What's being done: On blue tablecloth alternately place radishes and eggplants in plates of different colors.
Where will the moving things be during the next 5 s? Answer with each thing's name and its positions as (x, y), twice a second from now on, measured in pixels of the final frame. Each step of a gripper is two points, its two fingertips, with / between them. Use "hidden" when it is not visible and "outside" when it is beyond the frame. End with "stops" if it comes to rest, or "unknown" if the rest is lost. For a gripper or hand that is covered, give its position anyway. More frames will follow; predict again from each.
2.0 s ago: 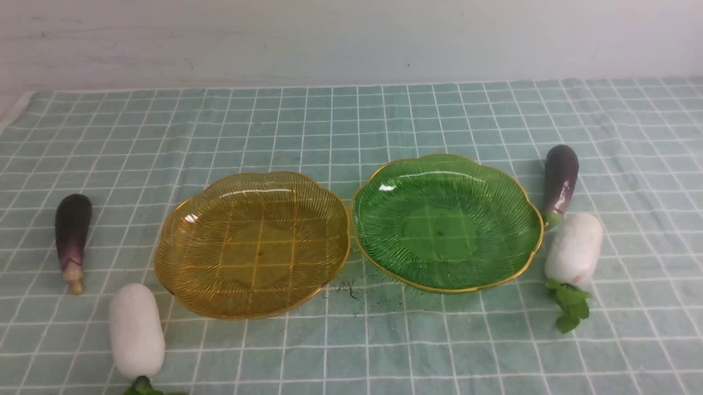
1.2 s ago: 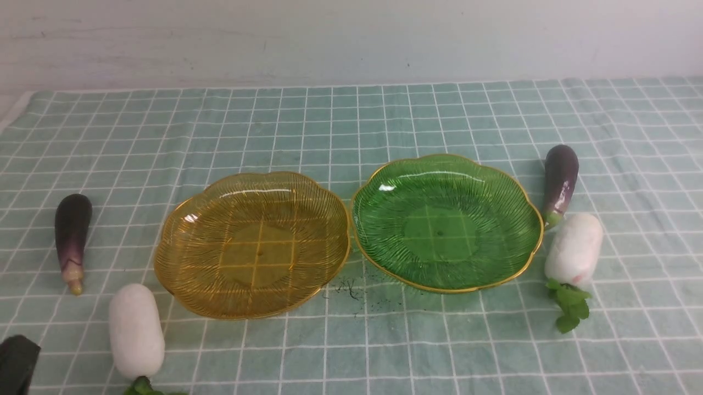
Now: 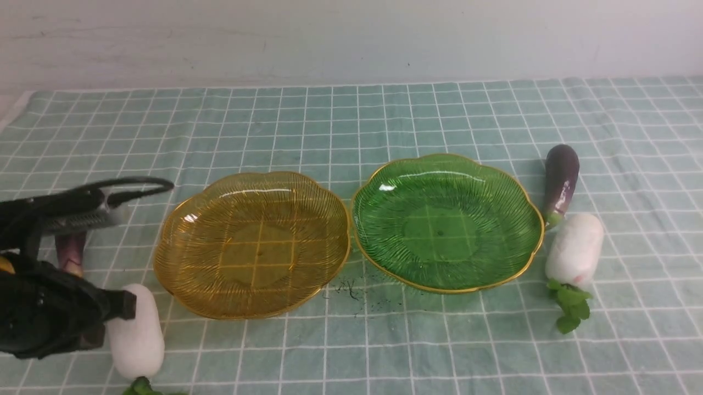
white radish with green leaves: (137, 338) (137, 338) (135, 341) (178, 285) (217, 239) (237, 251) (237, 251) (237, 251) (218, 251) (220, 250) (223, 250)
white radish with green leaves: (573, 264) (573, 264) (573, 264) (575, 265) (579, 264) (609, 251) (440, 172) (303, 214) (257, 234) stops
purple eggplant with tan stem: (72, 238) (72, 238) (72, 238) (72, 238) (72, 238) (72, 238) (72, 238) (72, 238) (72, 238) (150, 193) (228, 149)
robot's left gripper: (100, 340)/(100, 340) (100, 319)/(122, 315) (110, 350)/(164, 340) (177, 212)/(218, 214) (206, 248)/(249, 247) (177, 188)/(183, 189) (44, 197)/(45, 197) (38, 201)/(41, 200) (5, 218)/(43, 207) (32, 246)/(78, 231) (76, 232)/(97, 226)
robot's right gripper: outside outside (634, 263)/(634, 263) (625, 205)/(636, 210) (555, 236)/(600, 261) (597, 170)/(632, 188) (353, 154)/(385, 163) (275, 182)/(310, 189) (332, 131)/(368, 133) (501, 6)/(528, 5) outside

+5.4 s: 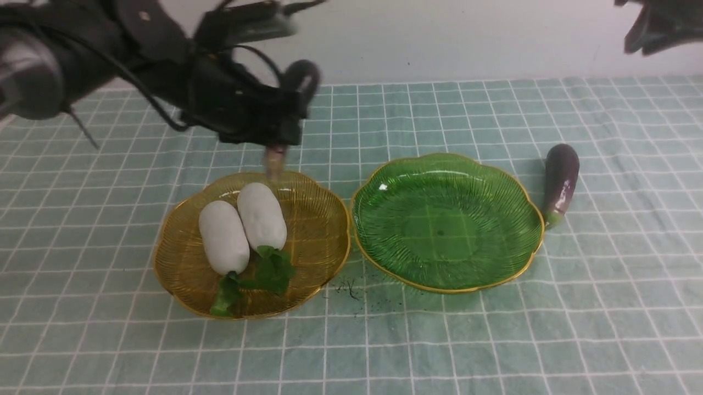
purple eggplant with tan stem: (290, 113) (343, 151) (396, 190) (438, 221) stops
purple eggplant with green stem: (560, 183) (546, 151) (532, 119) (504, 145) (494, 225) (476, 224) stops
robot's left gripper: (281, 139)/(301, 138) (400, 208)/(429, 209) (378, 189)/(385, 190) (271, 112)/(271, 112) (154, 240)/(154, 240) (112, 223)/(112, 223) (151, 194)/(151, 194) (112, 257)/(112, 257) (112, 321)/(112, 321) (51, 337)/(51, 337) outside
robot's right gripper: (625, 52)/(640, 54) (544, 166)/(582, 176) (574, 116)/(599, 122) (496, 126)/(522, 130) (482, 167)/(526, 174) outside outside outside outside stops

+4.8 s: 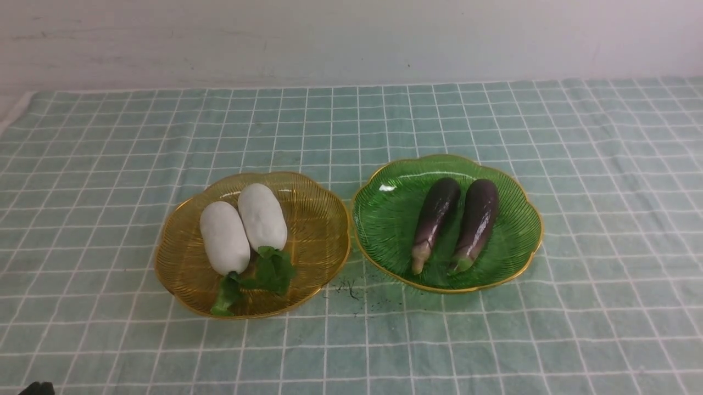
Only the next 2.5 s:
robot's left gripper: (48, 394)/(48, 394) outside stops

